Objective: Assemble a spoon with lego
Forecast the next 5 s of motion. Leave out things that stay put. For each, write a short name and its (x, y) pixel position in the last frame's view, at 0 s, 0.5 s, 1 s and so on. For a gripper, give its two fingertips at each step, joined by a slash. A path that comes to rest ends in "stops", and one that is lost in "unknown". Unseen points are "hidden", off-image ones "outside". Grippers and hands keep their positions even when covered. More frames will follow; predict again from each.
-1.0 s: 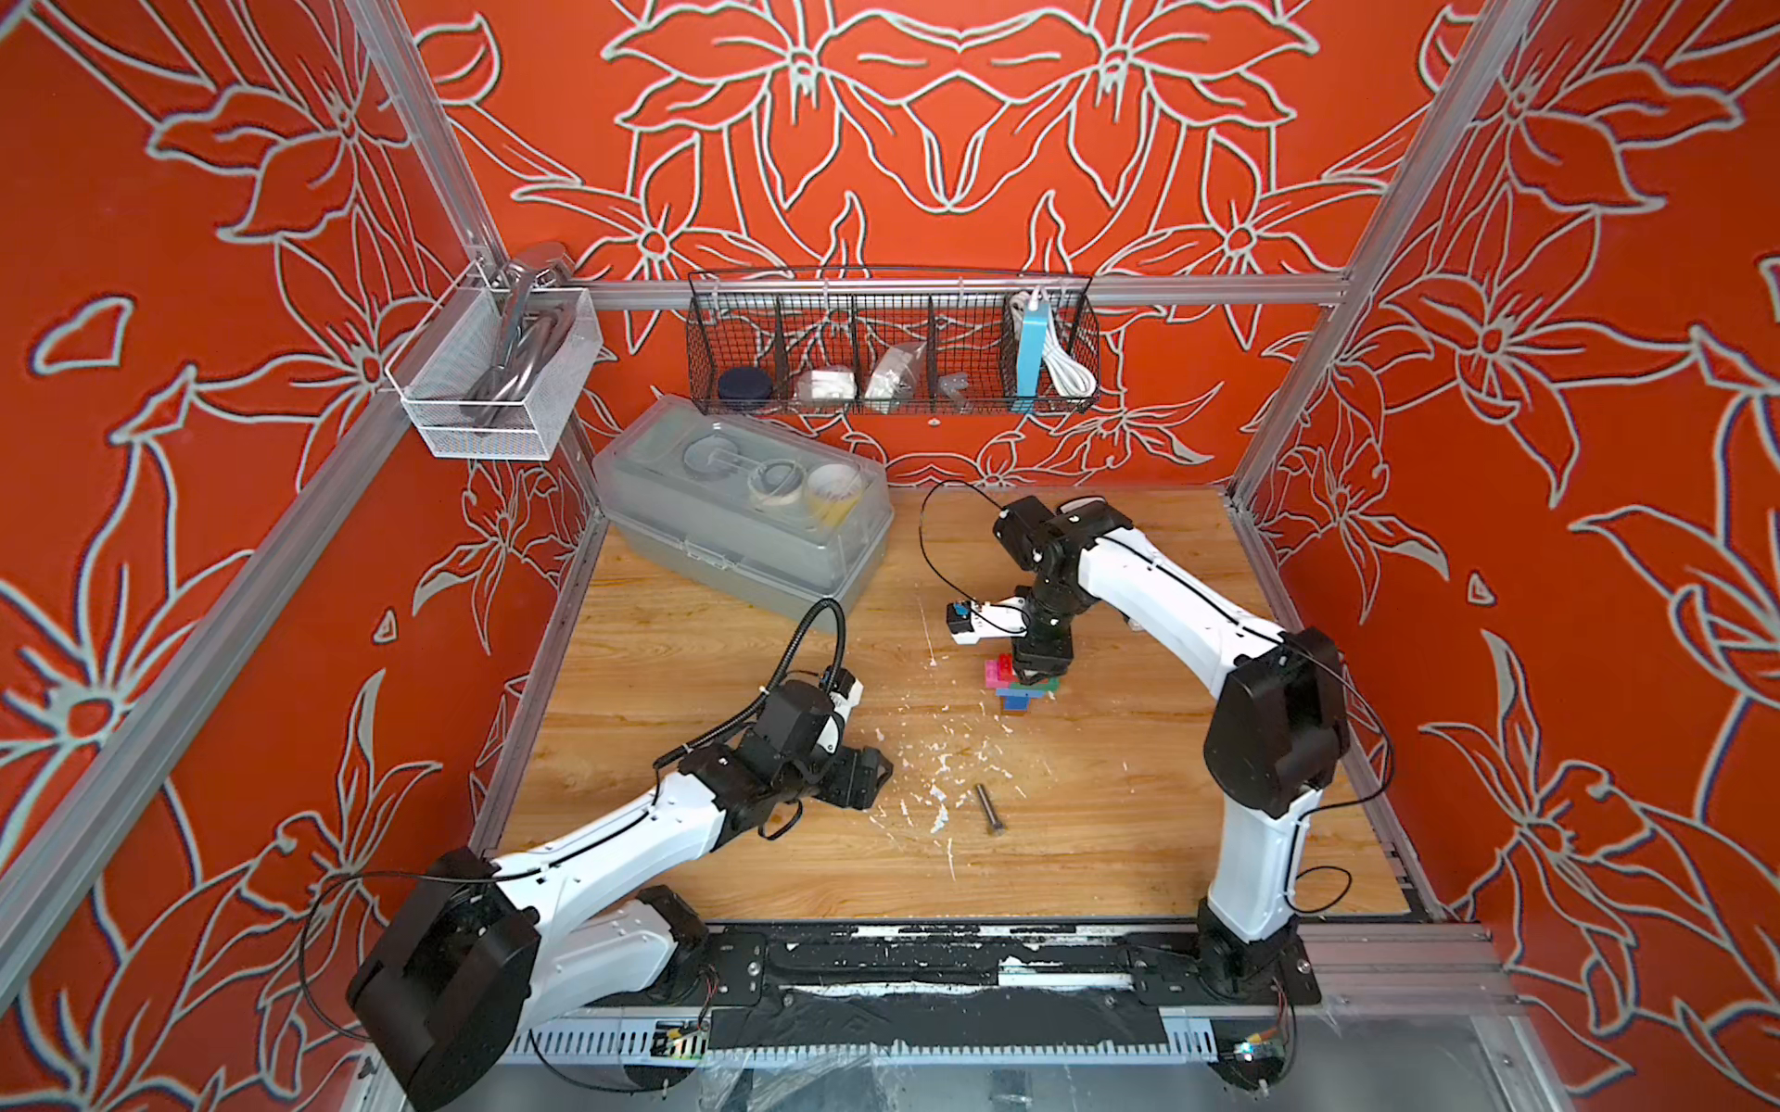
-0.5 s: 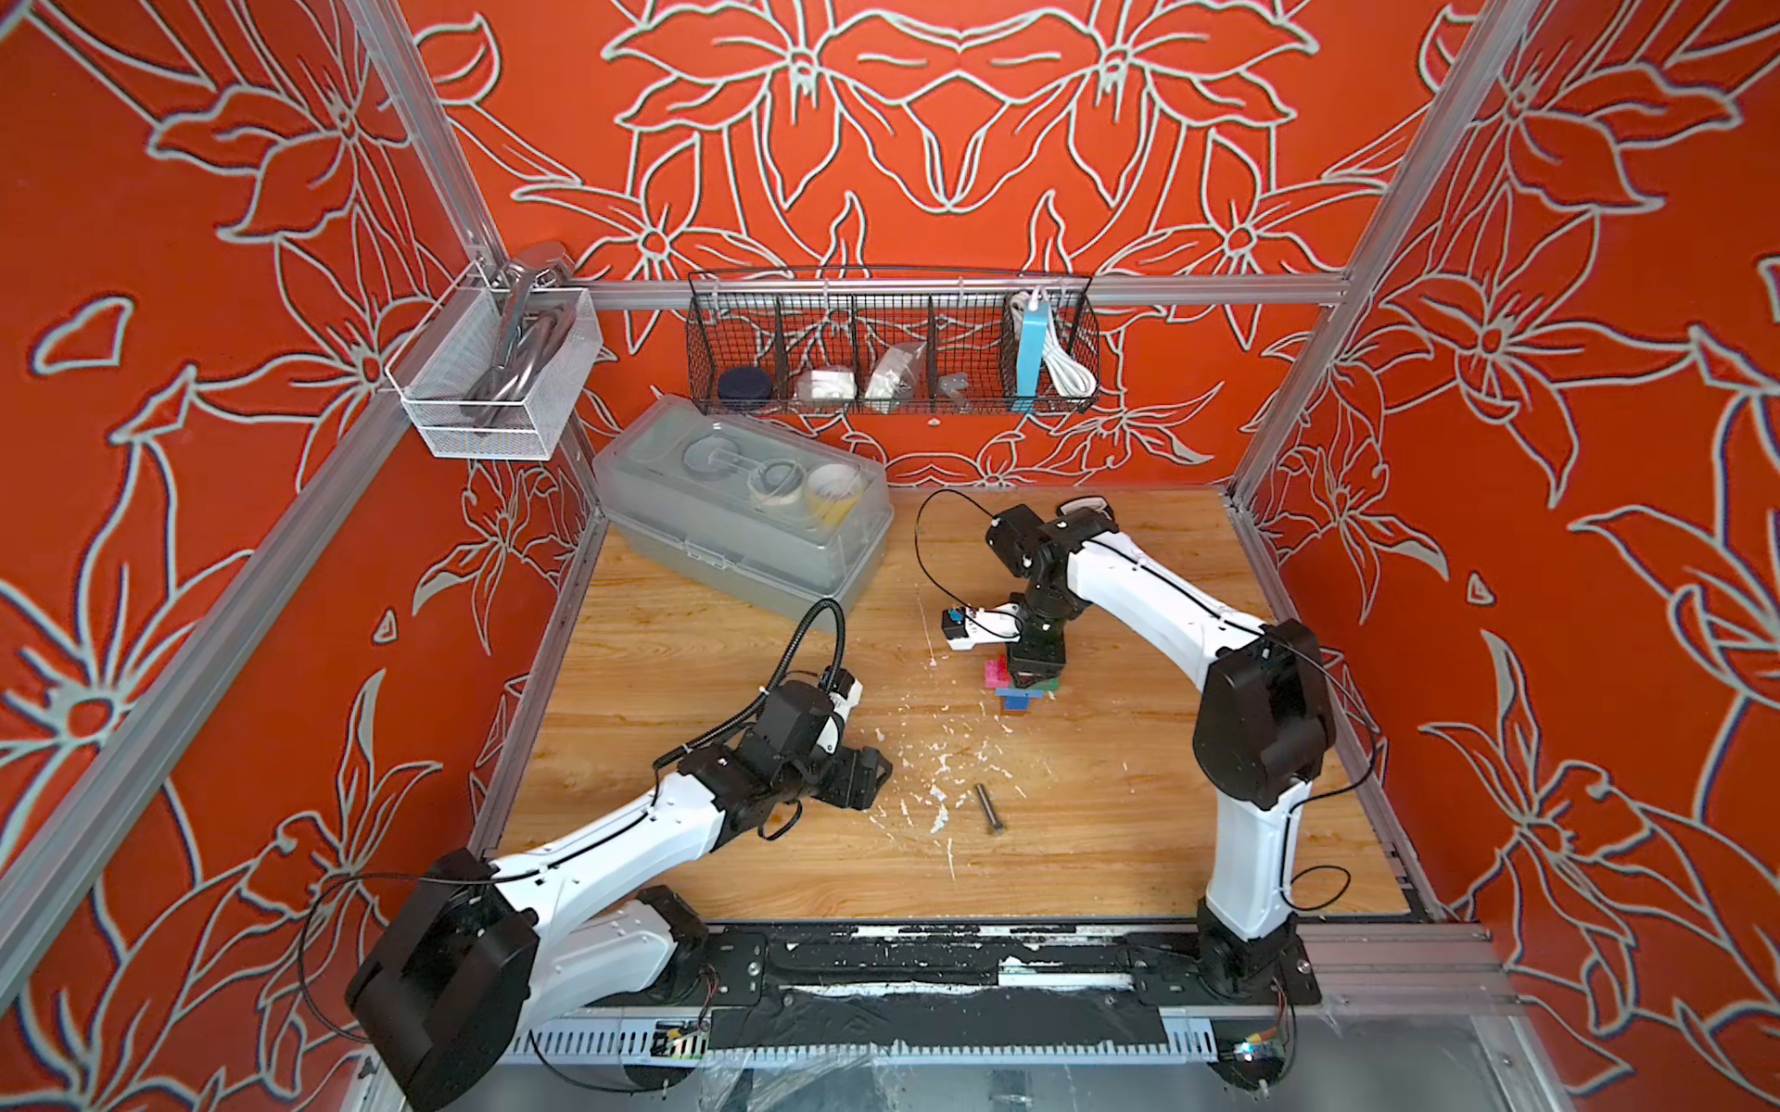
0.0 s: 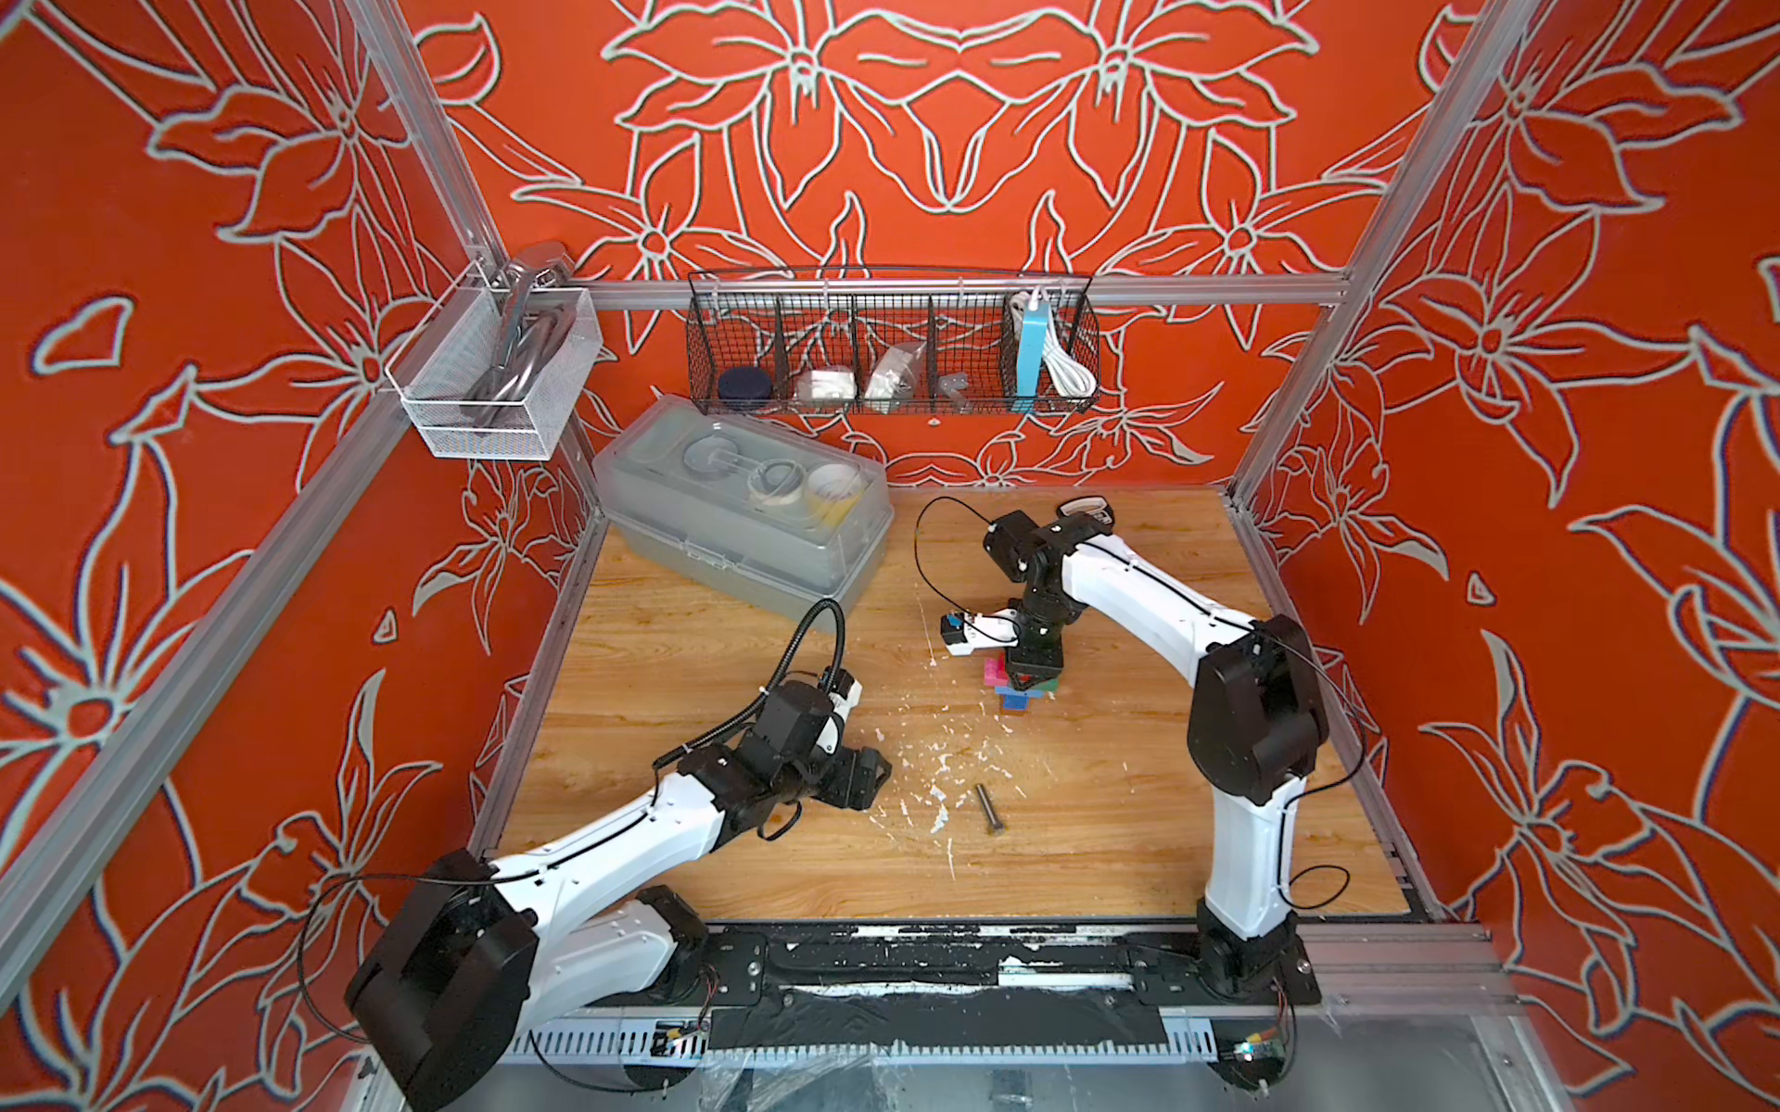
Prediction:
multicolored lego assembly: (1018, 681) (1020, 671) (1020, 648) (998, 660) (981, 649) (976, 653) (974, 662) (982, 667) (1012, 662) stops
robot's left gripper: (839, 755)/(889, 771) (839, 755)/(889, 771) (842, 740)/(893, 757) (836, 723)/(886, 737) (836, 725)/(886, 739) (836, 725)/(886, 738) (834, 724)/(885, 737) (831, 725)/(882, 738) (899, 666)/(947, 678) (982, 638)/(1025, 645) (977, 662)/(1019, 668)
robot's right gripper: (1018, 689)/(1017, 665) (1019, 685)/(1019, 666) (1035, 636)/(1046, 625) (1005, 656)/(1012, 661) (990, 639)/(992, 647) (988, 648)/(990, 656) (987, 657)/(989, 667) (991, 638)/(1012, 664) (1052, 650)/(1100, 671) (1093, 634)/(1149, 654) (1096, 642)/(1154, 660)

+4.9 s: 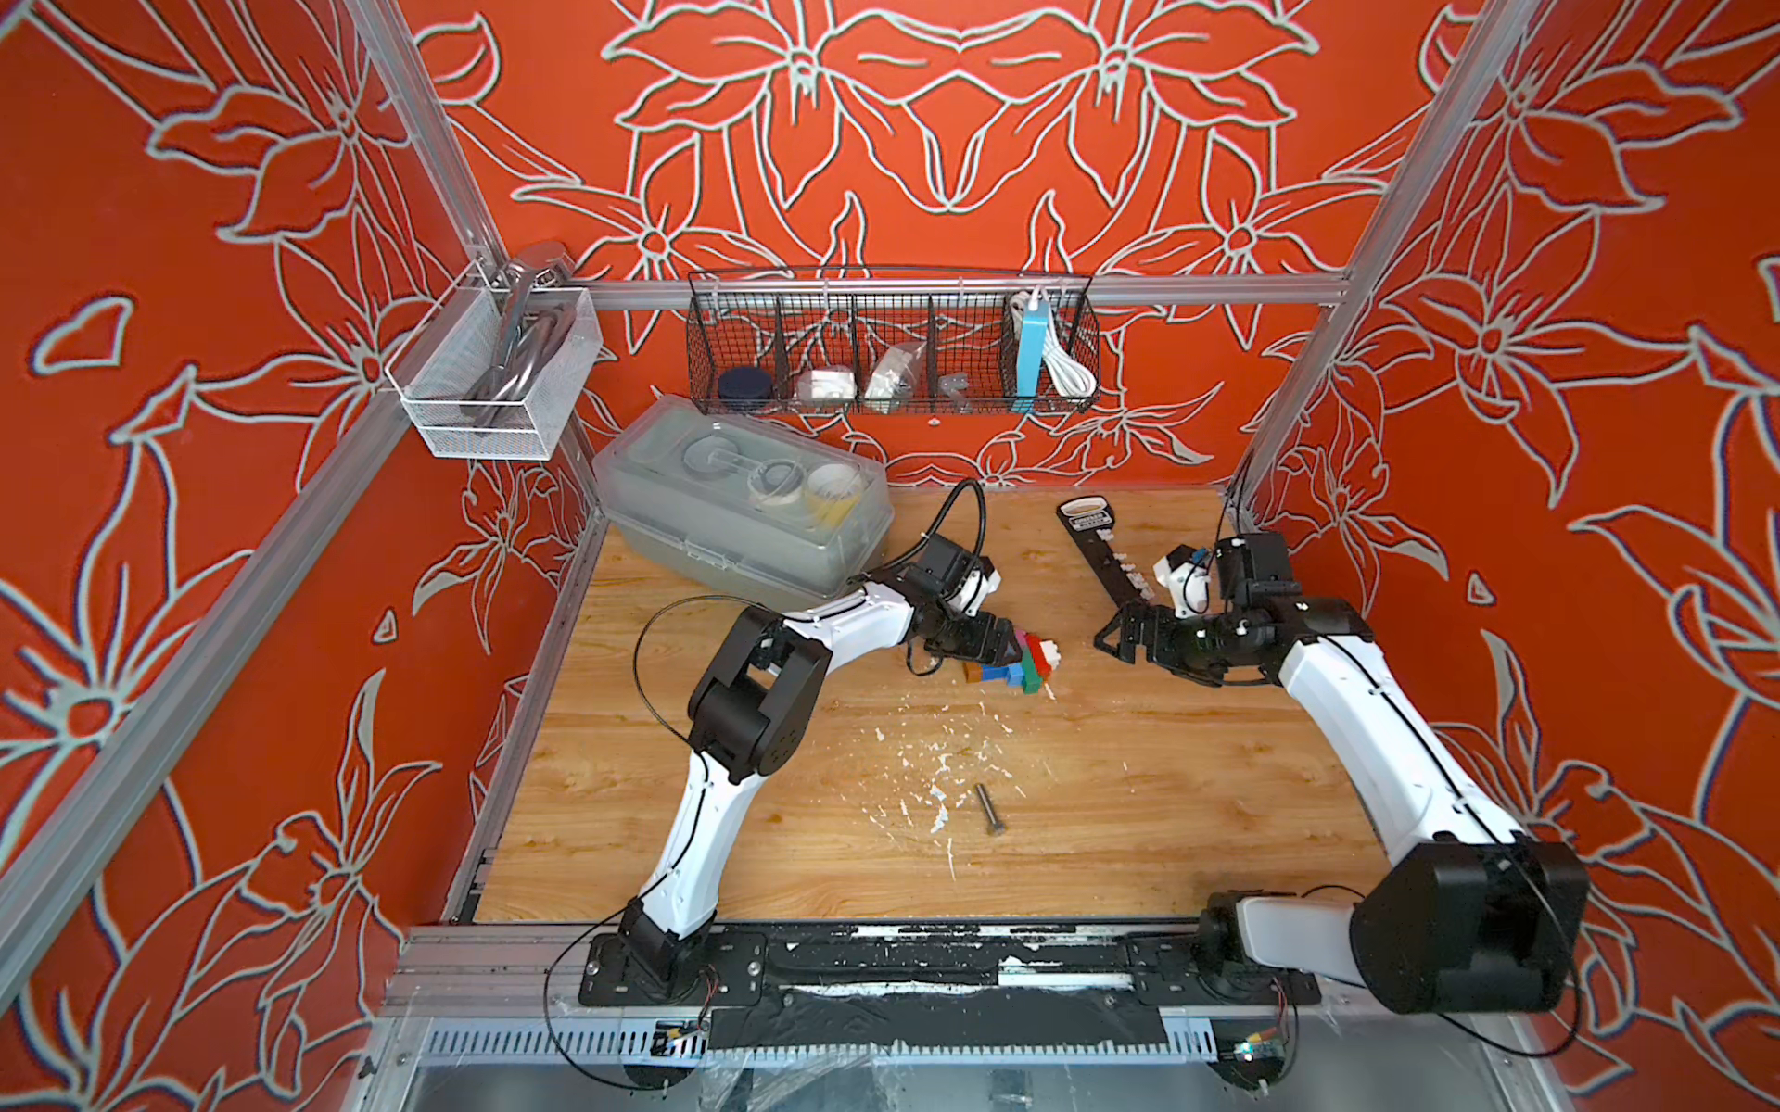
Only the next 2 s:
robot's left gripper: (980, 650)/(1022, 656) (991, 707)/(1036, 715) (995, 704)/(1049, 716) (720, 649)/(787, 647) (692, 665)/(757, 661)
robot's right gripper: (1098, 641)/(1155, 659) (1098, 647)/(1155, 666) (1115, 650)/(1176, 668) (1166, 712)/(1238, 728) (1139, 648)/(1210, 649)

